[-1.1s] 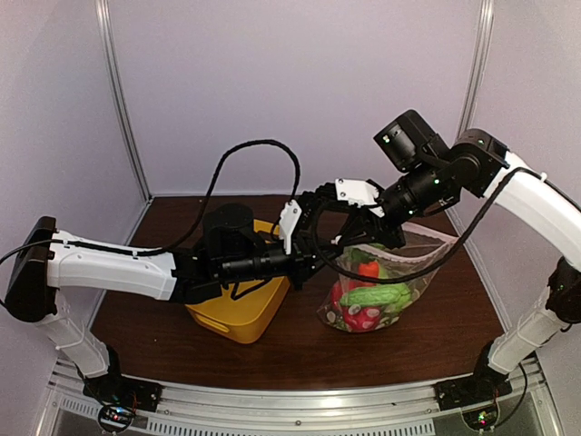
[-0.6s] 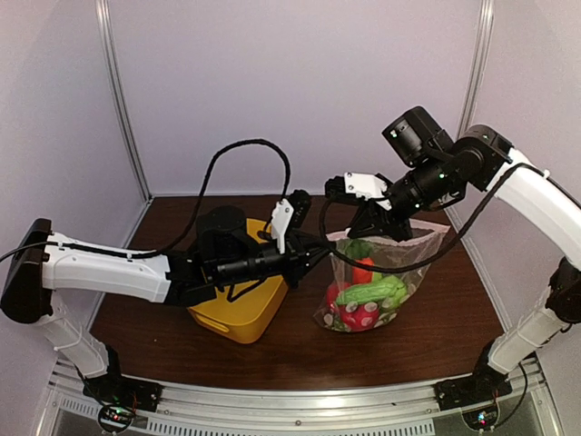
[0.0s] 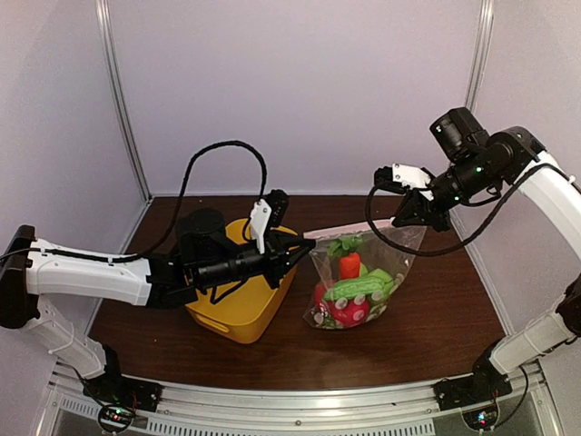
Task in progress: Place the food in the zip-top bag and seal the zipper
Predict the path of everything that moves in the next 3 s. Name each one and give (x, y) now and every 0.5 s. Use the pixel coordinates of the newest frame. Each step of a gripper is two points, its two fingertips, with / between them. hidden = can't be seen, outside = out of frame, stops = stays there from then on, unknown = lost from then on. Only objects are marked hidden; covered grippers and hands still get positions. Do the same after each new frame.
clear zip-top bag of food: (360, 273) (360, 272) (366, 274) (373, 276) (380, 279) stops
robot's left gripper: (313, 242)/(313, 242) (311, 241)/(311, 242) (324, 235)/(324, 235) (341, 185)/(341, 185) (318, 257)/(329, 271) (164, 170)/(201, 173) (139, 184)/(176, 187)
robot's right gripper: (397, 222)/(397, 220) (417, 223)/(417, 221) (425, 222)/(425, 220) (420, 182)/(421, 180) (433, 265)/(435, 239) (418, 194)/(442, 177) (428, 164)/(460, 162)

